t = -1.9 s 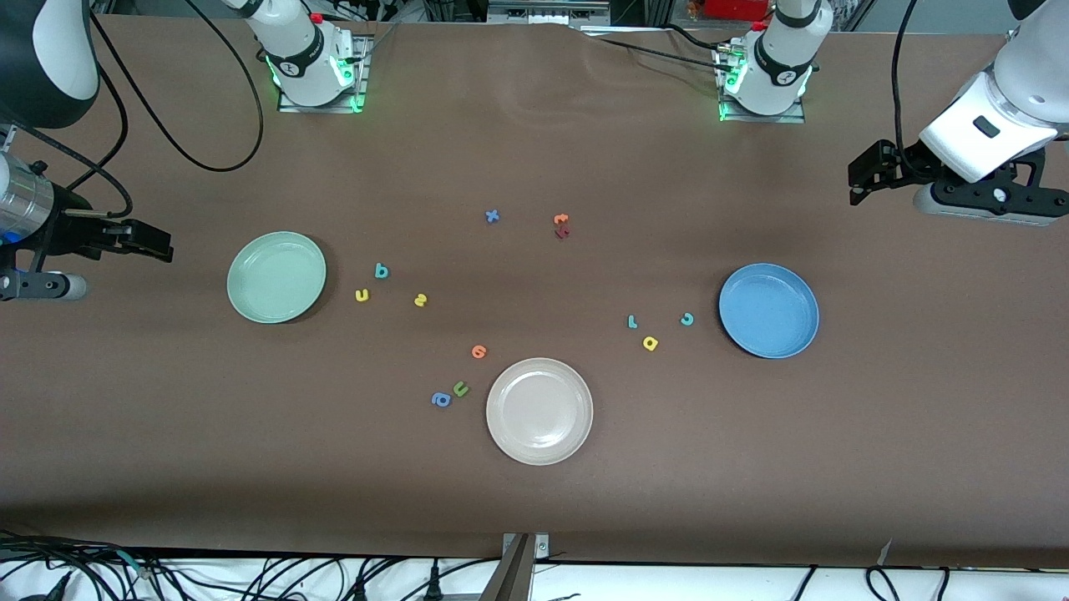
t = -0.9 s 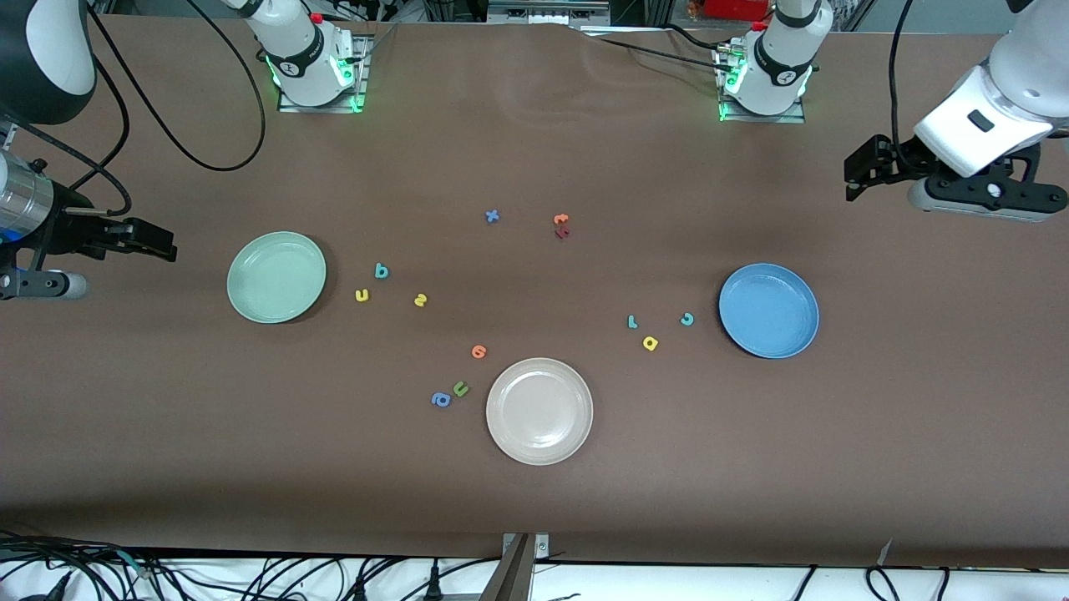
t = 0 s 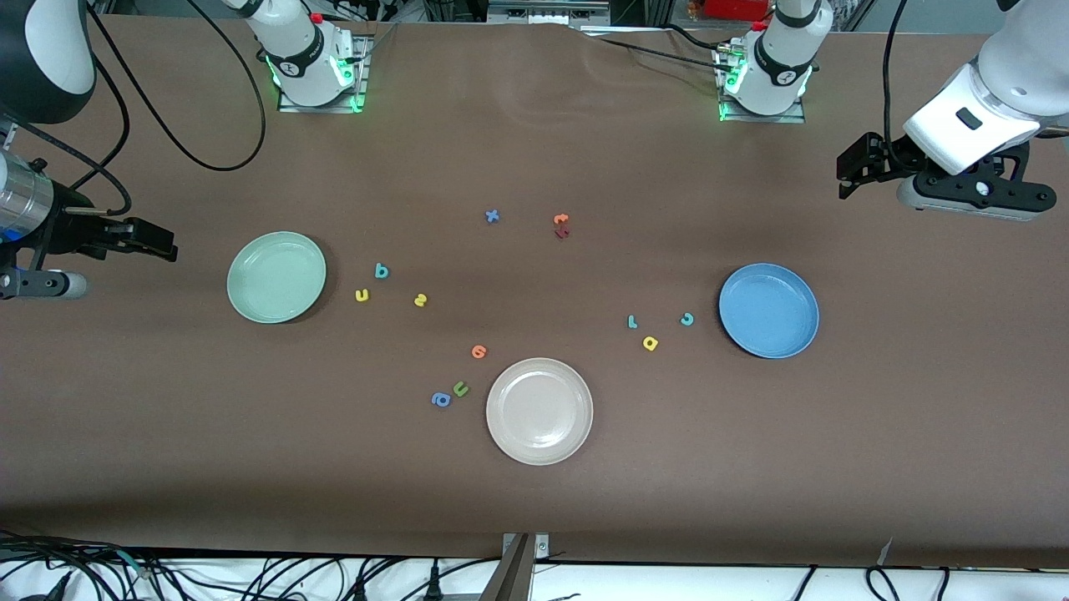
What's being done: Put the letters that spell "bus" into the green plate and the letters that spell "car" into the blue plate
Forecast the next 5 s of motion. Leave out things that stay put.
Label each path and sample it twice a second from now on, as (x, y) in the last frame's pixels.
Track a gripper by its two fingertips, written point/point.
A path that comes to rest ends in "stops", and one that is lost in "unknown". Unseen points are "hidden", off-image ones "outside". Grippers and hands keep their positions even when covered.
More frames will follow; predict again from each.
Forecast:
robot's left gripper: (843, 192)/(913, 202) (849, 192)/(919, 202) (846, 192)/(916, 202) (846, 192)/(916, 202) (845, 192)/(915, 202) (845, 192)/(915, 202) (845, 192)/(915, 202) (845, 192)/(915, 202) (845, 191)/(915, 201) (839, 191)/(908, 202) (764, 221)/(825, 238)
robot's right gripper: (109, 254)/(173, 255) (109, 254)/(173, 255) (111, 254)/(174, 255) (111, 254)/(175, 255) (114, 254)/(177, 254) (116, 253)/(180, 254) (116, 253)/(180, 254) (118, 251)/(181, 252) (122, 250)/(184, 252) (163, 244)/(224, 249) (244, 251)/(299, 259)

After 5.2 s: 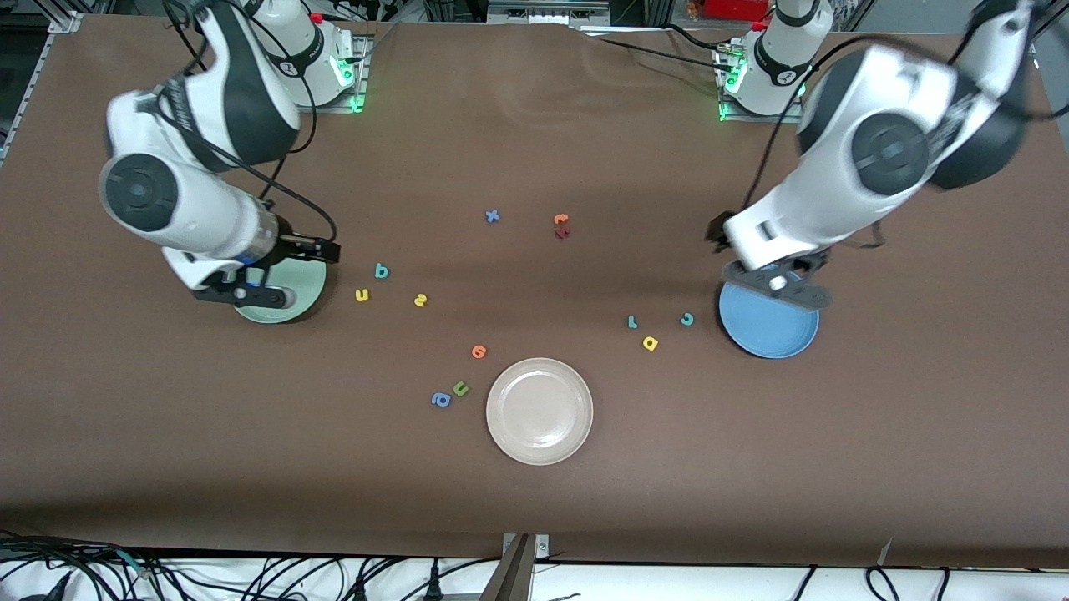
robot's left gripper: (721, 246)/(777, 264) (647, 290)/(693, 310) (647, 327)/(683, 348) (650, 342)/(672, 356) (640, 338)/(660, 351) (640, 336)/(660, 350) (645, 340)/(656, 348) (646, 340)/(657, 348) (725, 337)/(737, 345) (750, 311)/(775, 325) (688, 301)/(729, 322)
robot's right gripper: (278, 252)/(330, 258) (327, 253)/(373, 255) (348, 257)/(386, 260) (360, 265)/(392, 268) (368, 266)/(392, 268) (370, 268)/(394, 270) (376, 270)/(388, 270) (345, 264)/(358, 265) (243, 264)/(256, 265) (236, 265)/(249, 265) (224, 268)/(257, 268)

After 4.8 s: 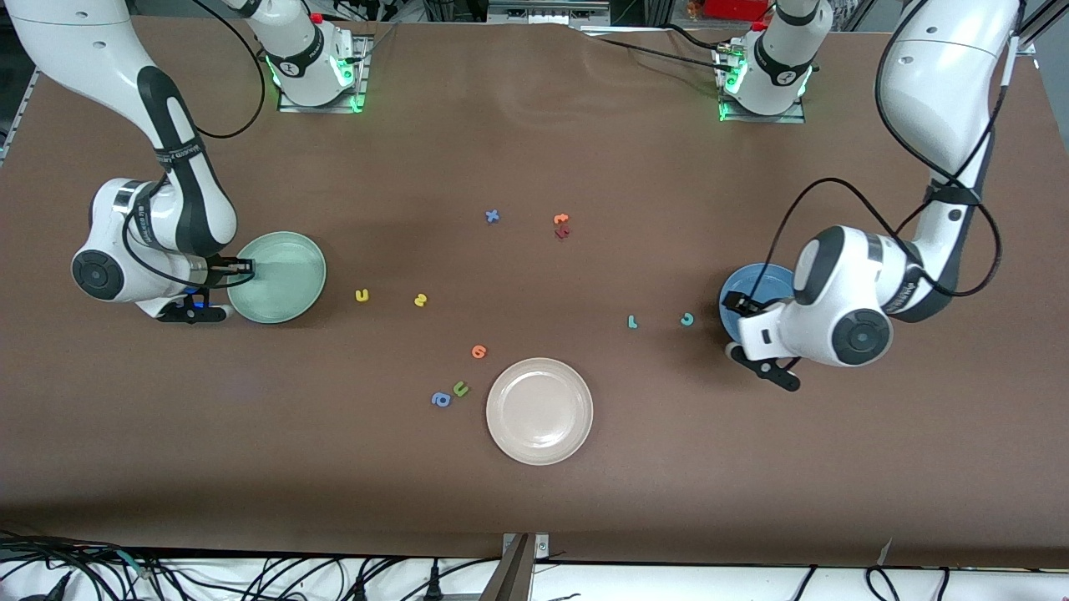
teal letter c: (687, 319) hidden hidden hidden hidden hidden (753, 324) (753, 324) (753, 324) (753, 324) hidden
robot's left gripper: (730, 304)/(768, 326) (670, 307)/(704, 326) (682, 314)/(701, 325) (686, 317)/(695, 322) (723, 309)/(734, 314) (744, 305)/(773, 319) (667, 296)/(712, 310) (605, 314)/(650, 320) (613, 322)/(639, 325) (614, 321)/(637, 324) (627, 317)/(635, 318)
robot's right gripper: (233, 265)/(252, 265) (235, 274)/(279, 275) (302, 282)/(342, 286) (355, 297)/(386, 297) (348, 300)/(378, 297) (353, 296)/(376, 293) (352, 294)/(363, 294) (275, 271)/(288, 272) (272, 255)/(284, 255) (257, 258)/(298, 262) (331, 269)/(375, 281)

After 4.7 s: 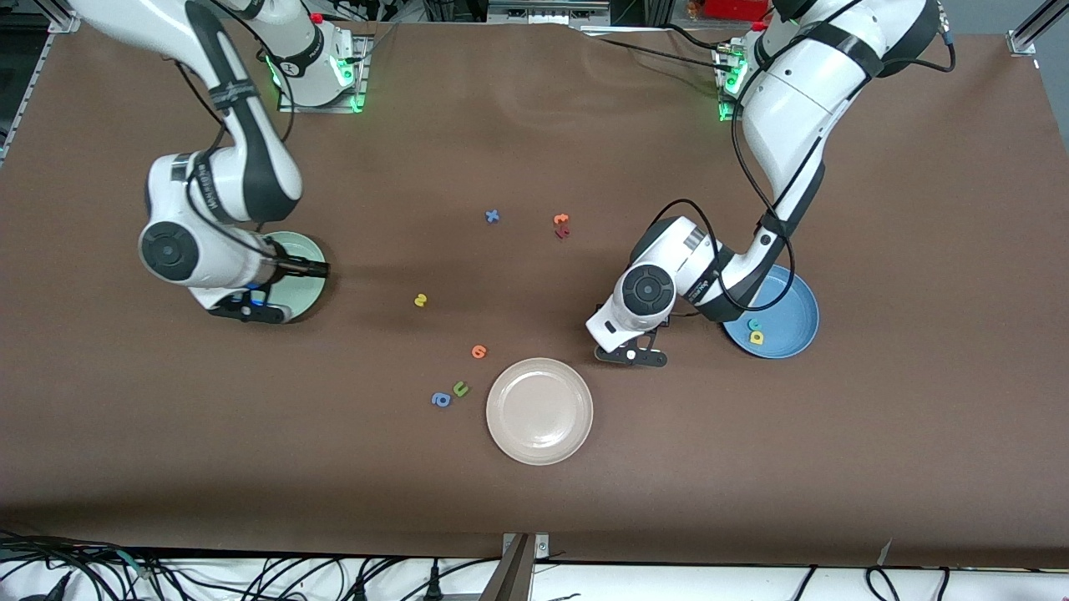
robot's left gripper: (618, 319)/(636, 321) (629, 317)/(636, 317) (685, 317)/(693, 320) (733, 308)/(741, 311) (742, 305)/(769, 314) (741, 303)/(788, 319) (788, 273)/(849, 287) (859, 220)/(930, 231) (858, 207)/(928, 218) (865, 183)/(933, 192) (866, 185)/(935, 195)
robot's right gripper: (276, 263)/(321, 270) (358, 277)/(400, 288) (394, 291)/(430, 299) (401, 295)/(433, 303) (413, 297)/(433, 302) (416, 298)/(425, 301) (323, 275)/(333, 278) (275, 257)/(285, 258) (283, 257)/(293, 258) (285, 260)/(299, 262) (244, 255)/(289, 260)

